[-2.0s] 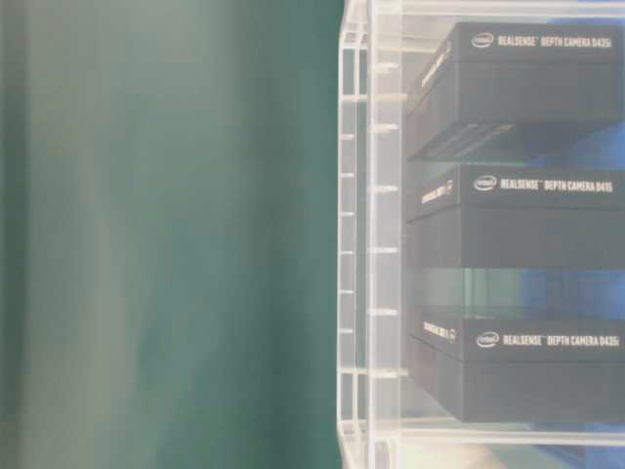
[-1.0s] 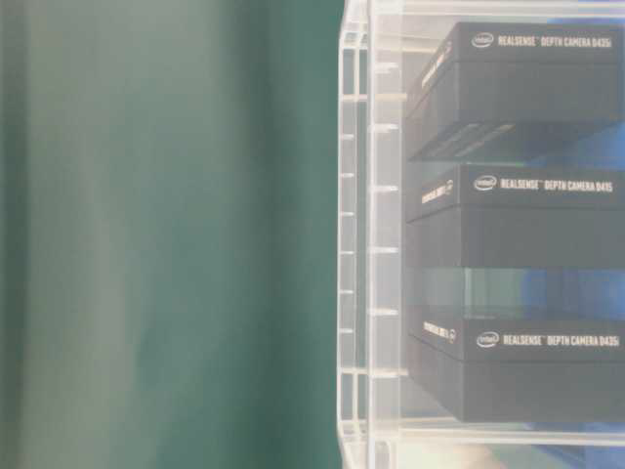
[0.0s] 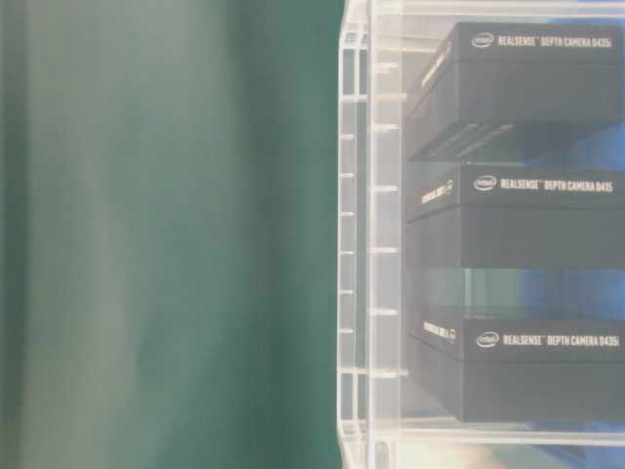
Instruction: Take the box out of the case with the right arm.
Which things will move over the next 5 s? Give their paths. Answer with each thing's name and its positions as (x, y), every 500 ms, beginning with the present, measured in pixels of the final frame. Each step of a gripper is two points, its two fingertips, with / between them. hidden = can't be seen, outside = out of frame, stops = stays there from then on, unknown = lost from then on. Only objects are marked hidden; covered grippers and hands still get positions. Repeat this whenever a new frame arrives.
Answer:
robot's right gripper: outside outside outside outside outside outside outside outside (269, 67)/outside (280, 222)/(292, 112) (283, 278)/(299, 167)

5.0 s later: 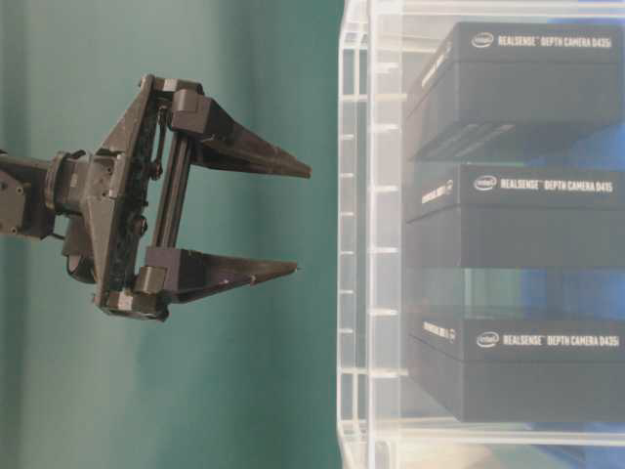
black RealSense D415 box: (519, 217) (519, 217) (519, 217) (519, 217) (519, 217) (519, 217) (519, 217) (519, 218) (519, 218) (519, 219) (503, 219)
robot's right gripper: (283, 278)/(299, 167) (284, 288)/(303, 177) (285, 288)/(304, 178) (285, 288)/(304, 177) (286, 288)/(304, 177) (308, 291)/(323, 180) (363, 288)/(369, 177) (427, 296)/(433, 184) (469, 297)/(473, 182) (471, 281)/(475, 196) (471, 275)/(473, 190)

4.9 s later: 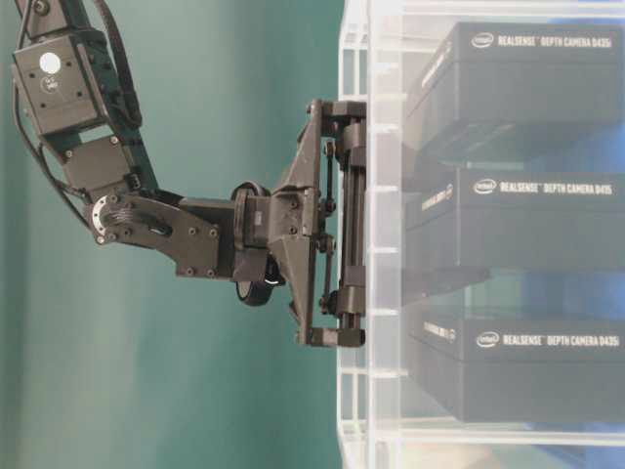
black RealSense D415 box: (519, 221) (429, 212) (255, 220) (252, 218) (251, 217) (251, 217) (252, 217) (240, 217) (228, 218) (174, 171) (146, 132)
robot's right gripper: (471, 279)/(474, 194) (390, 263)/(392, 177) (243, 266)/(247, 183) (232, 264)/(236, 180) (231, 264)/(236, 180) (231, 265)/(236, 181) (231, 264)/(236, 180) (224, 267)/(229, 181) (206, 281)/(212, 178) (166, 268)/(177, 127) (117, 244)/(130, 90)

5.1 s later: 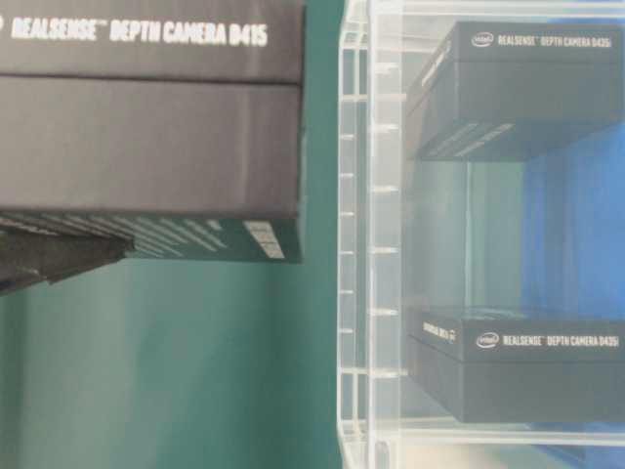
black RealSense D415 box: (142, 125) (279, 138) (517, 140) (588, 169) (597, 181) (601, 193) stops
robot's right gripper: (117, 242)/(130, 88) (238, 269)/(244, 111) (464, 265)/(466, 102) outside outside outside (389, 264)/(403, 48) (290, 258)/(302, 53) (306, 78)/outside outside outside

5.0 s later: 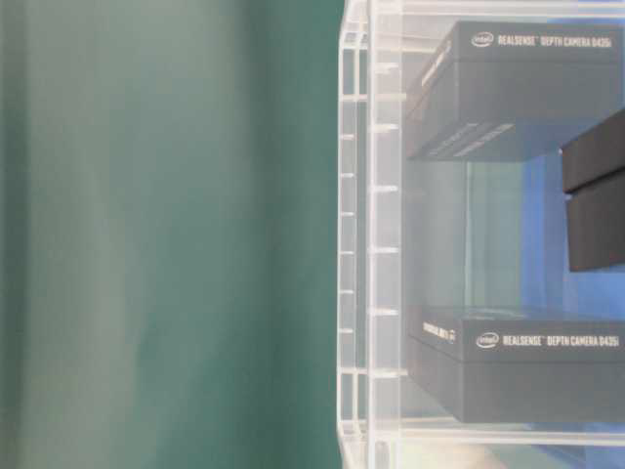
robot's right gripper: outside outside outside outside outside (288, 209)/(302, 98) (295, 386)/(318, 272) (311, 416)/(331, 300) (314, 409)/(331, 291) (312, 414)/(331, 292) (312, 416)/(331, 293)

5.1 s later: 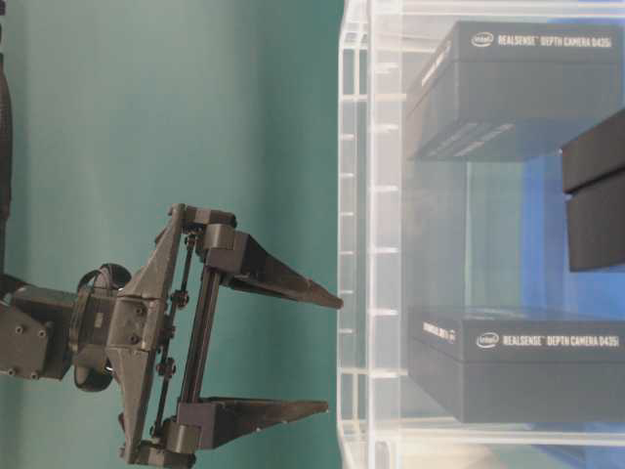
black RealSense D435i box: (520, 363) (520, 363) (520, 363) (520, 363) (520, 363) (520, 362) (519, 359) (518, 355) (423, 350) (312, 344) (206, 339)
robot's right gripper: (312, 416)/(331, 293) (312, 416)/(331, 293) (322, 417)/(340, 294) (376, 415)/(388, 292) (421, 416)/(437, 297) (467, 418)/(484, 299) (472, 406)/(487, 307) (471, 398)/(484, 310) (441, 383)/(449, 297) (277, 380)/(290, 296) (177, 374)/(196, 292)

